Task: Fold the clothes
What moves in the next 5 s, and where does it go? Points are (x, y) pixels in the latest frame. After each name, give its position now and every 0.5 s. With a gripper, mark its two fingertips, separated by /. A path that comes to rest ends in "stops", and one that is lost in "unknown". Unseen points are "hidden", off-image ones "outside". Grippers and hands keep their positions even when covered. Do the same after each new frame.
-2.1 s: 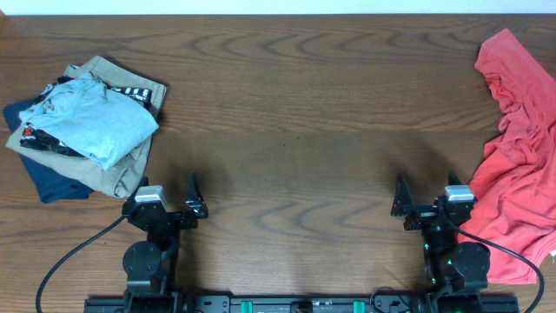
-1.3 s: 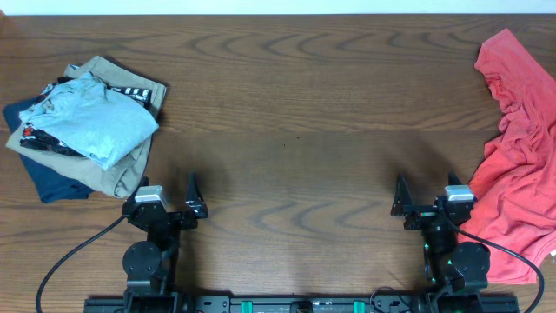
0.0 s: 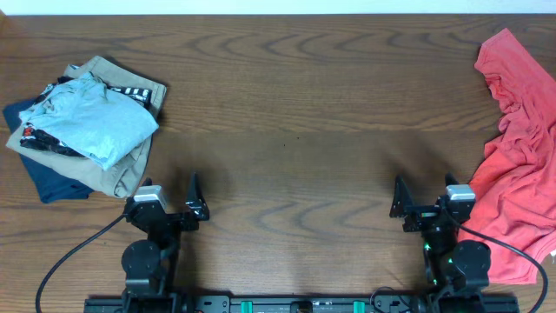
red t-shirt: (524, 169) (524, 169) (524, 169) (524, 169) (506, 165) (451, 158) (395, 154) (396, 153) (398, 150) (400, 147) (346, 118)
robot's left gripper: (151, 181)/(195, 177) (160, 187)/(202, 182) (168, 201)/(210, 193) (169, 203)/(211, 195) (170, 201)/(211, 193) (169, 182)/(211, 175) (168, 169)/(210, 163) (190, 175)/(227, 165) (234, 193)/(268, 186) (249, 140)/(250, 140) (183, 101)/(217, 86)
robot's right gripper: (399, 179)/(444, 177) (406, 190)/(452, 192) (398, 181)/(443, 184) (444, 204)/(480, 228) (456, 227)/(459, 229) (342, 168)/(342, 168) (304, 177)/(335, 174) (371, 176)/(412, 180) (406, 186)/(450, 197) (412, 189)/(456, 202) (414, 189)/(458, 202)

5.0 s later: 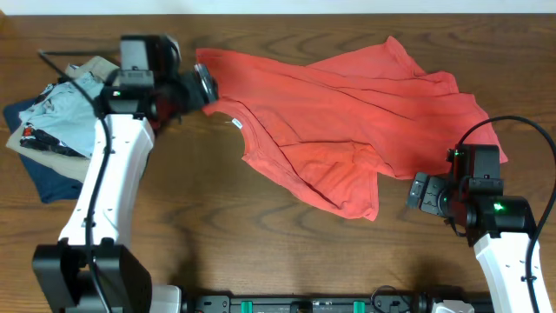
red t-shirt: (346, 118) (346, 118) (346, 119) (340, 125) (314, 142) (314, 142) (314, 142) (311, 145) (307, 150) (303, 154) (319, 137)
robot's left gripper: (183, 101)/(217, 86) (261, 183)/(297, 174) (310, 206)/(337, 198) (261, 217)/(262, 217) (193, 196)/(194, 196) (196, 197)/(197, 197) (196, 197)/(197, 197) (197, 197)/(198, 197) (206, 175)/(207, 175) (180, 137)/(181, 137) (138, 132)/(139, 132)
robot's right gripper: (414, 189)/(458, 202) (414, 190)/(458, 203) (414, 190)/(459, 203) (420, 191)/(464, 207) (429, 193)/(469, 216) (435, 199)/(469, 226) (448, 197)/(464, 212) (456, 207)/(456, 207) (461, 182)/(461, 182) (516, 140)/(516, 140) outside

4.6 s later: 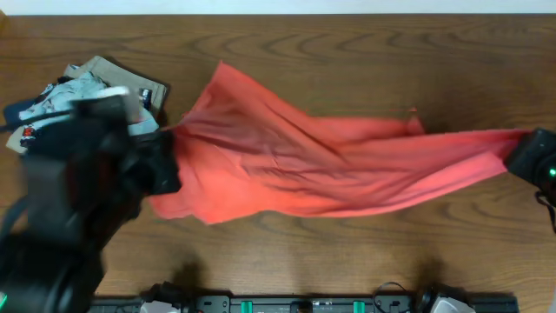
red t-shirt: (302, 155) (323, 133) (344, 111) (353, 90) (345, 68) (337, 107) (336, 134) (338, 139) stops
robot's left gripper: (168, 133)/(170, 133) (146, 130)/(148, 130) (197, 75)/(198, 75) outside (167, 18)/(169, 17) (205, 150)/(206, 149) (206, 224)/(207, 223) (200, 239)/(202, 238) (194, 235)/(213, 227) (198, 255)/(223, 243) (217, 248)/(218, 248)
robot's right gripper: (527, 138)/(527, 138) outside (523, 98)/(523, 98) outside outside (508, 134)/(508, 134) (489, 201)/(489, 201) (502, 210)/(502, 210) stops

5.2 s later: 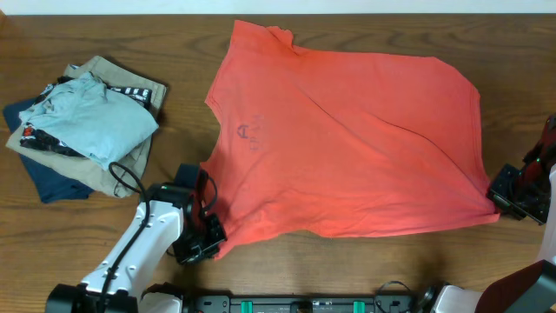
red t-shirt: (339, 140) (339, 141) (339, 142) (339, 142) (342, 141) (345, 139) (347, 138) (344, 132) (341, 126) (339, 124) (338, 122)
robot's left gripper: (215, 256)/(216, 255) (227, 226)/(228, 226) (210, 231)/(230, 224) (212, 256)/(234, 247) (224, 248)/(226, 247) (236, 247)/(236, 246) (224, 186)/(225, 185) (199, 171)/(200, 170) (201, 168)/(202, 167) (206, 162)/(207, 162) (208, 146)/(208, 145)
robot's right gripper: (498, 212)/(499, 212) (498, 211)/(499, 212) (499, 209)/(500, 210) (499, 210)/(500, 211) (499, 210)/(500, 211) (498, 210)/(500, 211) (503, 198)/(504, 199) (511, 199)/(511, 199) (514, 198)/(514, 198) (509, 189)/(509, 189) (510, 174)/(510, 174)

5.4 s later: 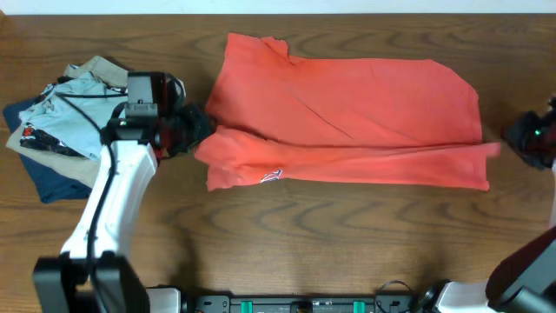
red t-shirt: (337, 120) (338, 120) (338, 121) (338, 132) (337, 148) stops
robot's left gripper: (202, 131)/(218, 120) (198, 181)/(218, 168) (201, 180)/(218, 172) (209, 183)/(210, 182) (184, 207)/(185, 207) (185, 195)/(186, 195) (223, 189)/(238, 187) (250, 208)/(267, 211) (254, 205)/(255, 206) (281, 145)/(290, 148) (251, 167)/(275, 172)
robot's right gripper: (499, 125)/(515, 141) (475, 177)/(491, 191) (475, 191)/(475, 192) (478, 199)/(478, 199) (488, 217)/(488, 217) (480, 213)/(494, 225) (492, 187)/(510, 204) (488, 185)/(506, 202) stops

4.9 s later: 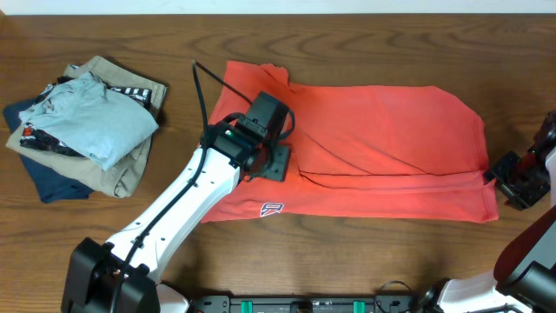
robot's left gripper: (259, 162)/(283, 167) (235, 179)/(260, 180) (230, 199)/(255, 199) (229, 201)/(254, 200) (229, 203)/(254, 202) (229, 203)/(254, 202) (229, 203)/(254, 202) (229, 203)/(254, 202) (229, 203)/(254, 202) (266, 180)/(290, 186) (313, 184)/(331, 202)
robot's right gripper: (488, 184)/(505, 202) (489, 180)/(505, 195) (481, 177)/(493, 189) (477, 179)/(485, 187) (476, 181)/(482, 188) (478, 183)/(478, 183) (483, 148)/(484, 151) (465, 165)/(472, 175) (466, 191)/(473, 199) stops

